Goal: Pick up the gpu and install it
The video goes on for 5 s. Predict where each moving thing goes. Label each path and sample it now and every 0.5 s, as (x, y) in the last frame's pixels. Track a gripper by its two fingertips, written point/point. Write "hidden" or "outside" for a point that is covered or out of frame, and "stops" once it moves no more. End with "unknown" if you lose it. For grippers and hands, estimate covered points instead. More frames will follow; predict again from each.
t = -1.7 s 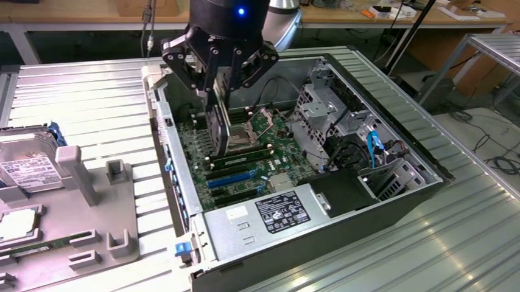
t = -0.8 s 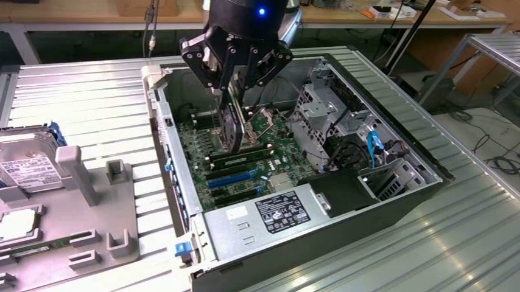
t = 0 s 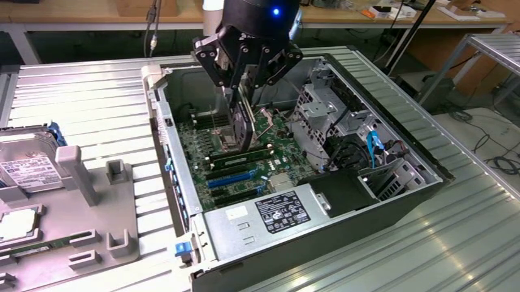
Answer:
graphics card: (242, 109) (250, 108) (259, 106) (268, 105) (273, 104) (277, 103) stops
black two-finger gripper: (236, 104)/(249, 102) (243, 102)/(256, 101) (252, 101)/(265, 99) (261, 100)/(274, 98) (267, 99)/(280, 98) (271, 98)/(284, 97) stops

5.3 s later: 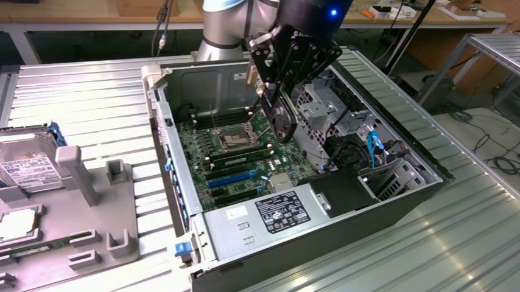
graphics card: (278, 103) (277, 103) (276, 103) (275, 103) (275, 103) (274, 102) (273, 102) (272, 102) (270, 102) stops

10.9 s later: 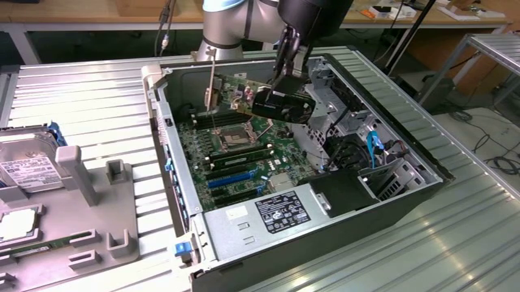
graphics card: (260, 100) (260, 100) (259, 101) (259, 101) (259, 102) (258, 103) (258, 105) (257, 107) (257, 108) (257, 111) (257, 113)

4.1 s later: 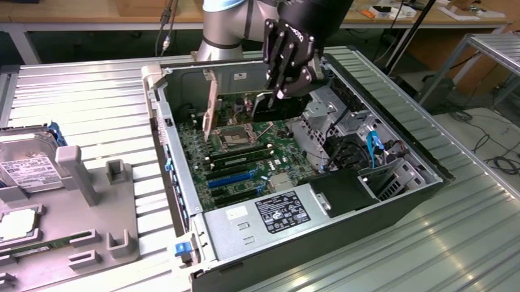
graphics card: (257, 109) (257, 112) (257, 112) (257, 112) (256, 114) (254, 115) (253, 117) (251, 119) (250, 120) stops
black two-finger gripper: (275, 102)/(274, 97) (275, 103)/(273, 97) (275, 103)/(273, 98) (275, 104)/(272, 98) (273, 106)/(271, 100) (272, 108)/(269, 102) (270, 110)/(268, 104) (269, 112)/(266, 106) (267, 113)/(265, 107) stops

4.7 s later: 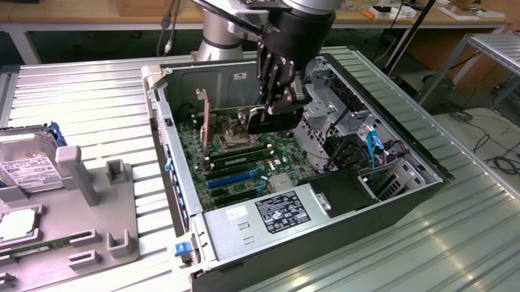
graphics card: (249, 122) (248, 124) (248, 126) (247, 129) (246, 131) (245, 134) (245, 135) (245, 135) (245, 136) (244, 137) (243, 140)
black two-finger gripper: (266, 114)/(264, 109) (265, 117)/(263, 111) (264, 120)/(262, 114) (263, 122)/(260, 117) (262, 125)/(259, 119) (261, 128)/(258, 122) (260, 130)/(258, 124) (260, 130)/(258, 124) (260, 130)/(258, 125) (260, 132)/(257, 126) (258, 135)/(256, 130)

